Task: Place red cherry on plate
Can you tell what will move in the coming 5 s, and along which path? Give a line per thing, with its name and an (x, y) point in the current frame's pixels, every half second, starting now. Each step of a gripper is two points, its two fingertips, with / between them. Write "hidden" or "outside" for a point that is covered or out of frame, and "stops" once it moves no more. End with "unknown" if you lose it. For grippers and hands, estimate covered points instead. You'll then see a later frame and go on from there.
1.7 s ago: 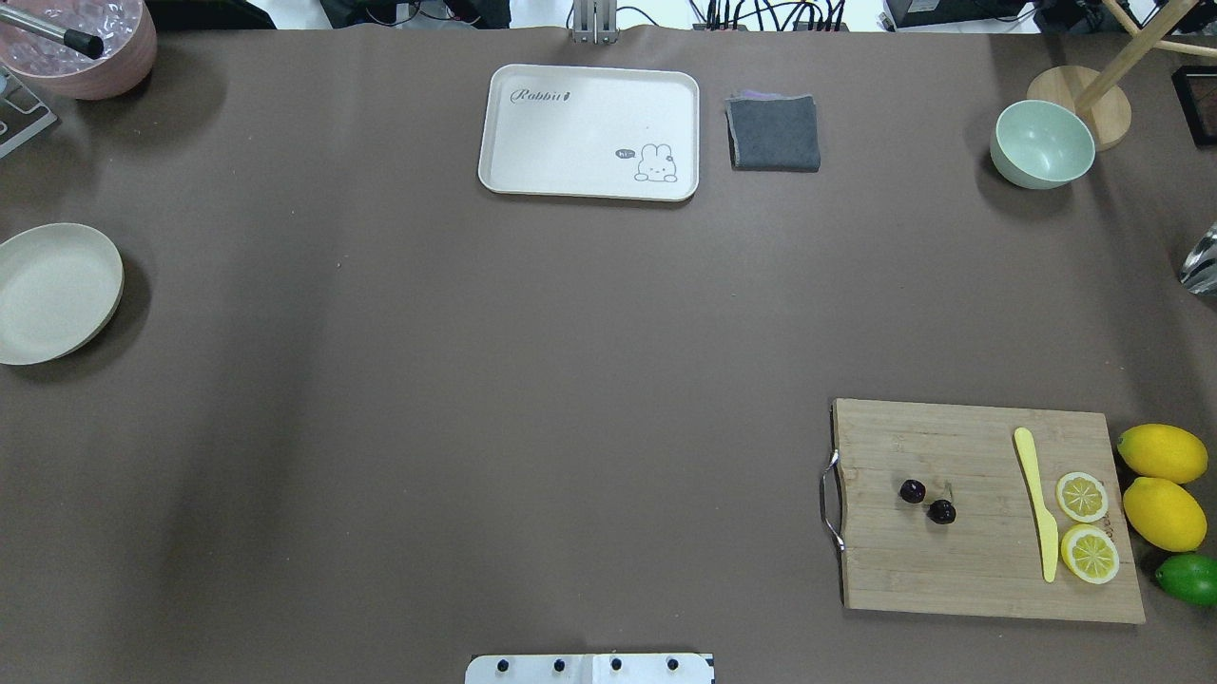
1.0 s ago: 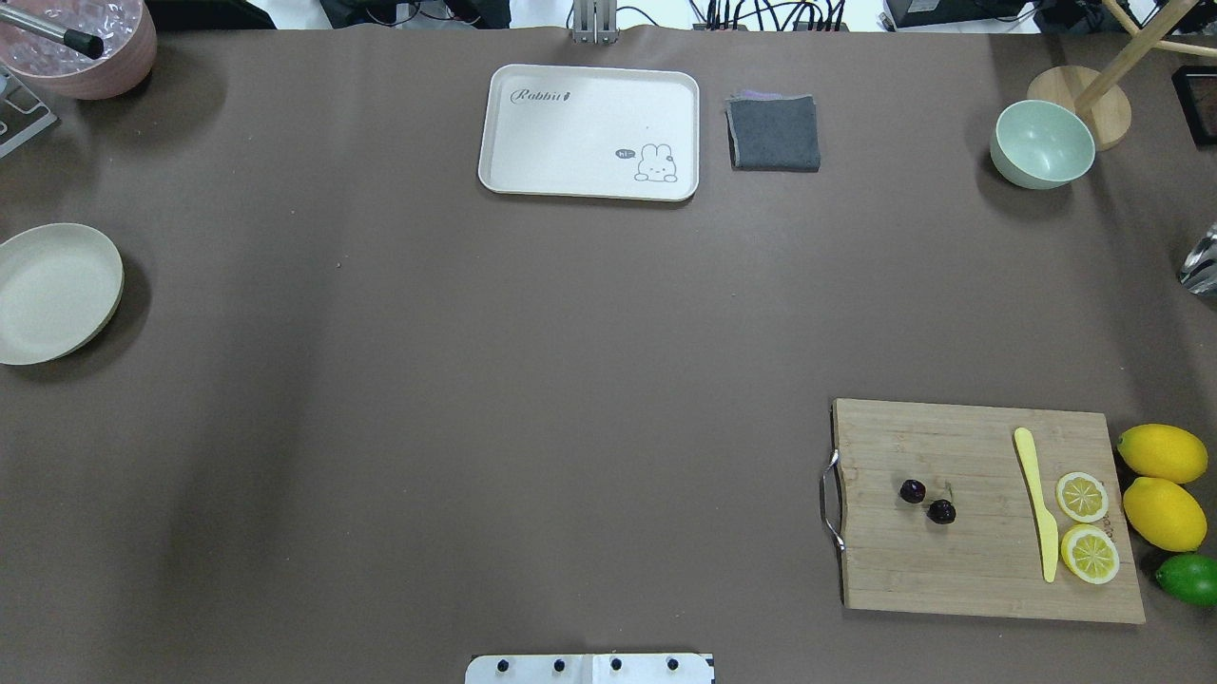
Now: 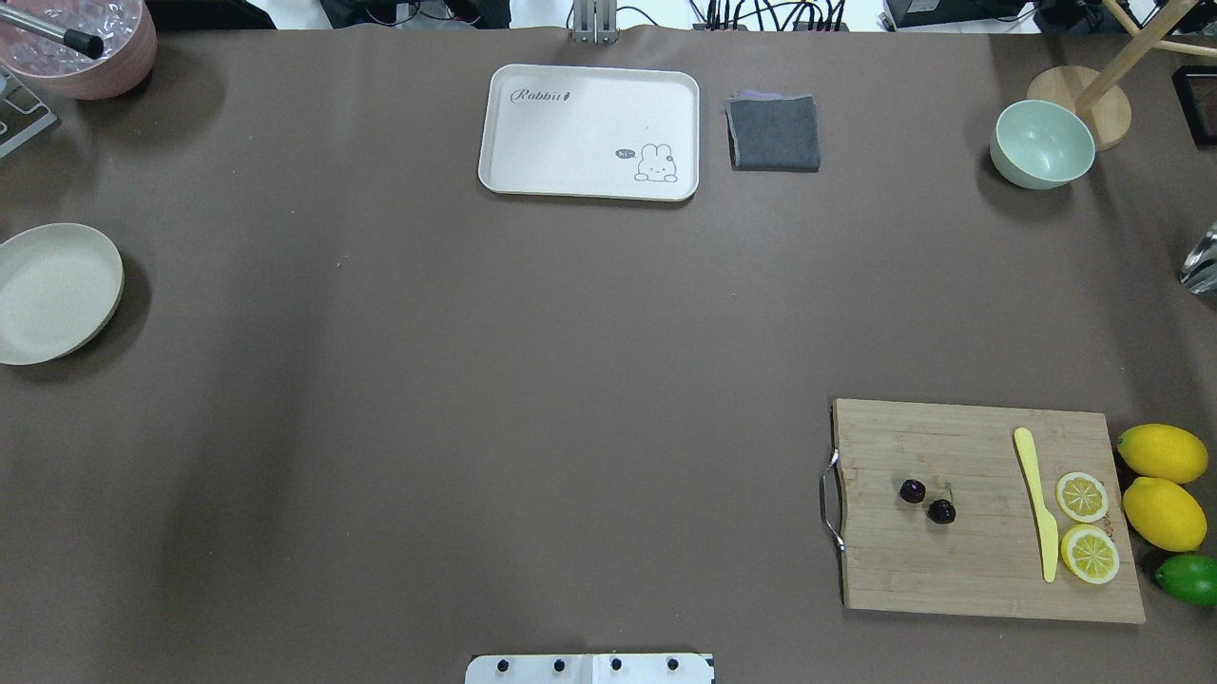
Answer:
round cream plate: (48, 293) (48, 293) (48, 293) (48, 293) (48, 293) (48, 293) (48, 293) (45, 295) (35, 304) (41, 277) (68, 199)

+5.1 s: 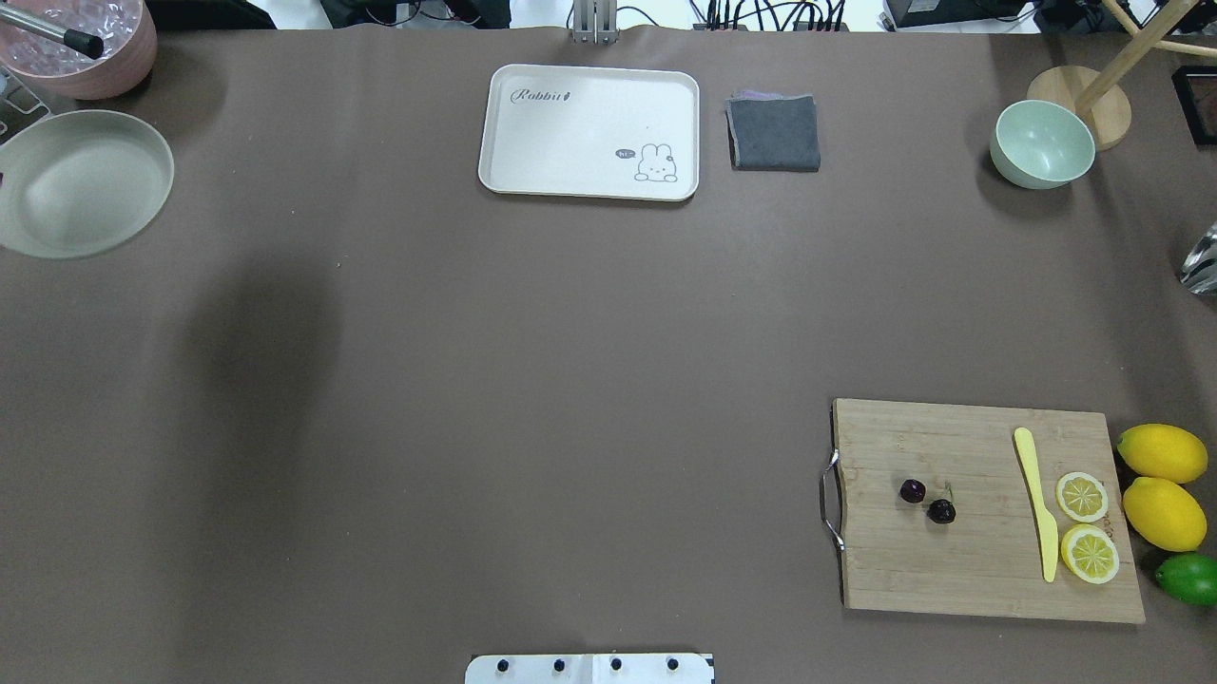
round cream plate: (78, 184) (328, 213) (423, 255) (495, 300) (566, 344) (584, 355) stops
robot's left gripper: (8, 184)/(10, 184) (240, 217)/(243, 216) (445, 309)/(449, 308) (506, 369)/(509, 368) (469, 332)/(518, 316) (340, 229)/(408, 220) (255, 182)/(325, 176) (222, 176)/(292, 172) (204, 174)/(274, 170) (195, 173)/(266, 168) (193, 172)/(264, 168)
robot's right gripper: outside outside outside outside outside (1150, 276)/outside (986, 372)/(1052, 357) (906, 455)/(967, 424) (900, 490)/(949, 462) (895, 505)/(940, 477) (905, 487)/(919, 479)

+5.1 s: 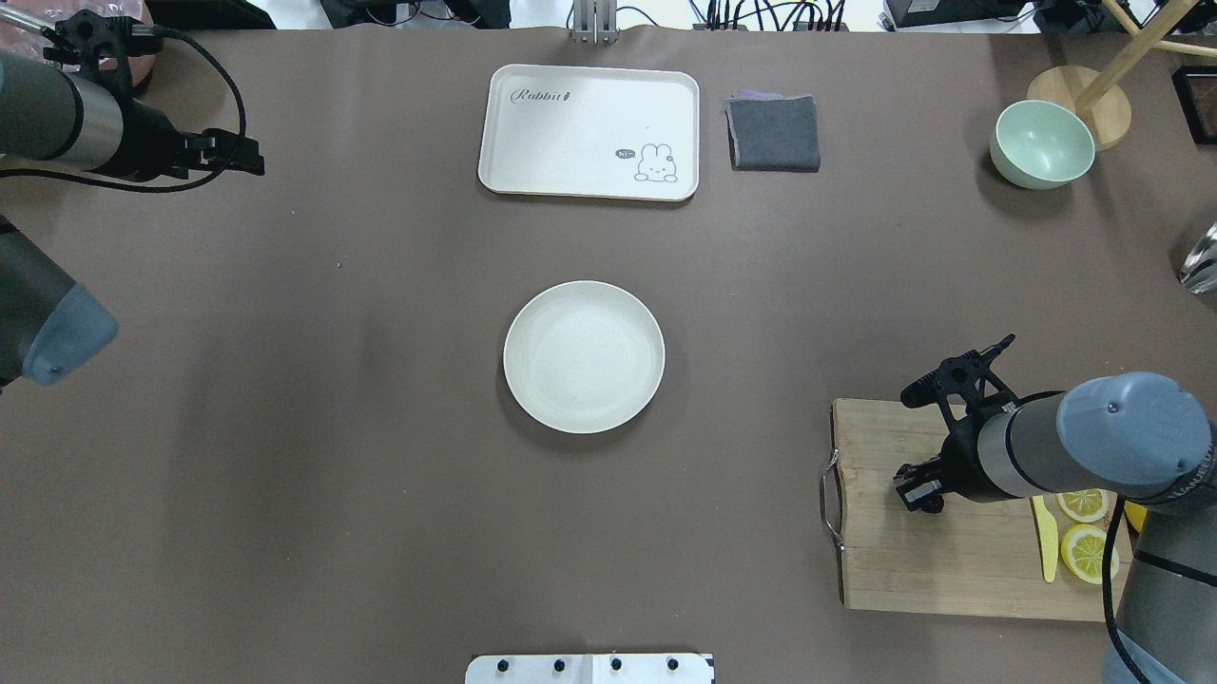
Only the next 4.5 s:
dark red cherry: (909, 486) (850, 440) (685, 373) (596, 340) (579, 340) stops
dark red cherry: (932, 503) (871, 465) (707, 398) (614, 367) (595, 365) stops
robot's left gripper: (190, 169)/(261, 167) (136, 142)/(208, 142) (42, 167)/(116, 162) outside/(72, 181) outside/(55, 189) outside/(32, 182) outside outside outside outside
robot's right gripper: (902, 482)/(916, 474) (828, 432)/(843, 424) (687, 371)/(704, 366) (598, 339)/(614, 336) (570, 328)/(602, 329) (646, 265)/(723, 272) (1000, 213)/(1087, 207) outside outside outside

